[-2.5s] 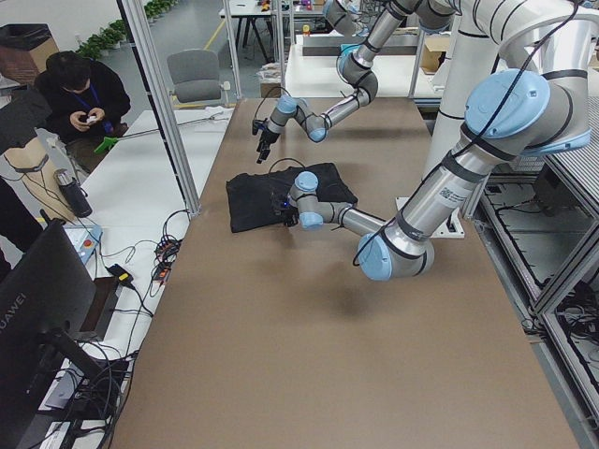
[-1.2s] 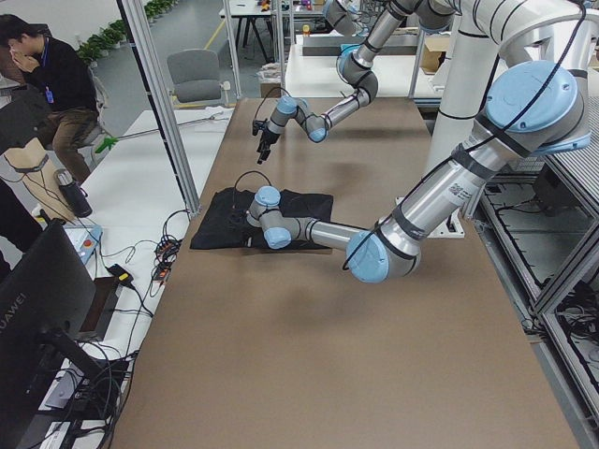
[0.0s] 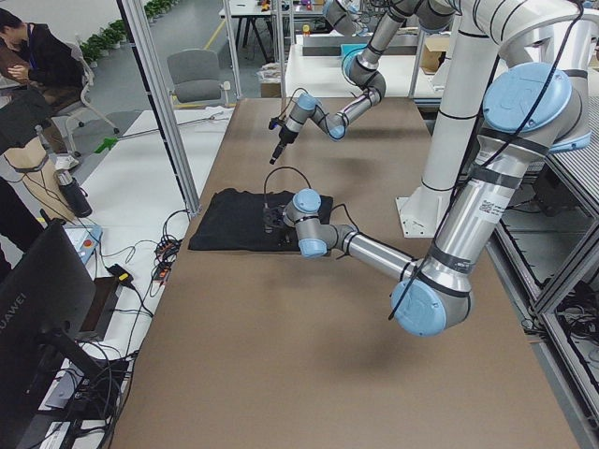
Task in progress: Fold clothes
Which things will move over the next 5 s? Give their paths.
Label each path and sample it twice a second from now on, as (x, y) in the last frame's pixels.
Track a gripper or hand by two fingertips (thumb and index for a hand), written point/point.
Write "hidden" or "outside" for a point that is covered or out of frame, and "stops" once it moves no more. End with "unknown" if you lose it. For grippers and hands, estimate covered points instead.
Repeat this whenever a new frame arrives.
left gripper: (271, 163)/(273, 164) (276, 166)/(283, 166) (279, 168)/(288, 167) stops
right gripper: (281, 245)/(288, 242) (307, 248)/(315, 246) (323, 252)/(331, 252) stops
hand on the left: (17, 66)/(8, 70) (19, 71)/(12, 75) (23, 72)/(16, 76) (22, 73)/(15, 77) outside outside outside outside outside outside (74, 114)/(76, 121)

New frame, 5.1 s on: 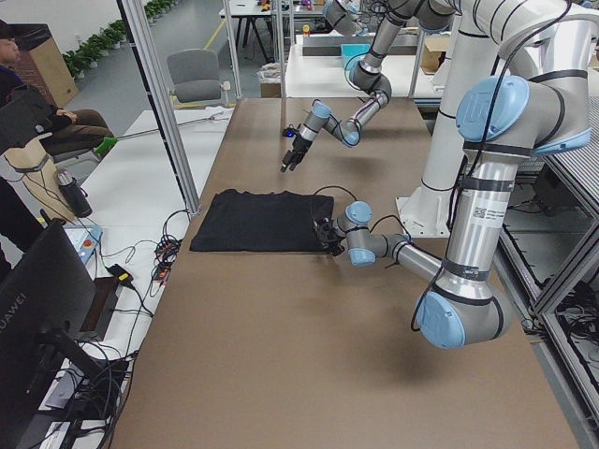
left gripper: (281, 170)/(291, 169) (281, 170)/(291, 169) (281, 170)/(291, 169) (281, 170)/(291, 169) (284, 173)/(295, 172) (302, 188)/(312, 186) (309, 195)/(318, 193) (307, 196)/(314, 194) (304, 196)/(310, 195) stops
hand on the left: (74, 114)/(76, 121) (86, 114)/(88, 120) (92, 117)/(94, 123) (92, 124)/(94, 130) (90, 133)/(92, 139) (92, 146)/(95, 151) (94, 152)/(98, 157) (98, 154)/(101, 158) (101, 155)/(104, 159) (103, 152)/(106, 156) (104, 146)/(108, 152)
hand on the right: outside outside outside outside outside (94, 144)/(98, 150) (96, 145)/(100, 150) (101, 146)/(104, 151) (105, 147)/(108, 152) (106, 136)/(107, 140) (105, 118)/(104, 121)

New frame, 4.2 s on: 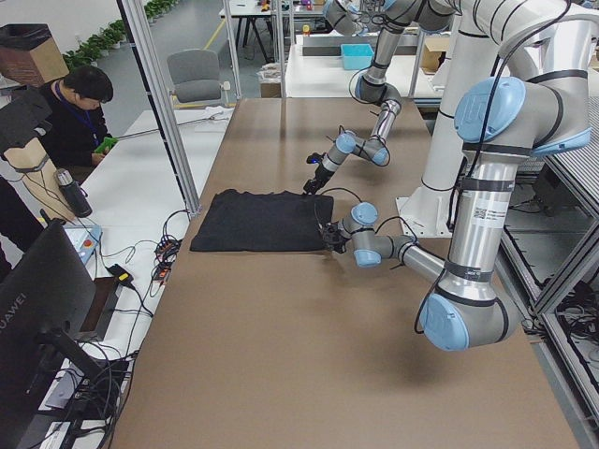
right gripper: (330, 250)/(333, 252) (331, 249)/(334, 251) (331, 248)/(334, 250) (331, 247)/(334, 249) (330, 242)/(333, 244) (329, 237)/(332, 239) (327, 232)/(331, 234) (309, 233)/(318, 232) (287, 240)/(299, 237) (241, 277)/(248, 277) (212, 349)/(222, 349)
hand on the left: (102, 155)/(105, 159) (103, 150)/(107, 155) (104, 144)/(108, 151) (106, 139)/(110, 146) (106, 137)/(110, 144) (106, 135)/(110, 143) (107, 133)/(110, 141) (107, 133)/(110, 141) (106, 134)/(110, 142) (105, 138)/(109, 146) (105, 140)/(109, 148)
hand on the right: (107, 148)/(109, 152) (105, 130)/(106, 134) (104, 112)/(103, 116) (103, 94)/(99, 97) (103, 83)/(97, 85) (102, 72)/(94, 73) (102, 62)/(92, 63) (102, 65)/(93, 67) (104, 73)/(96, 77) (116, 105)/(111, 111) (123, 118)/(119, 125)

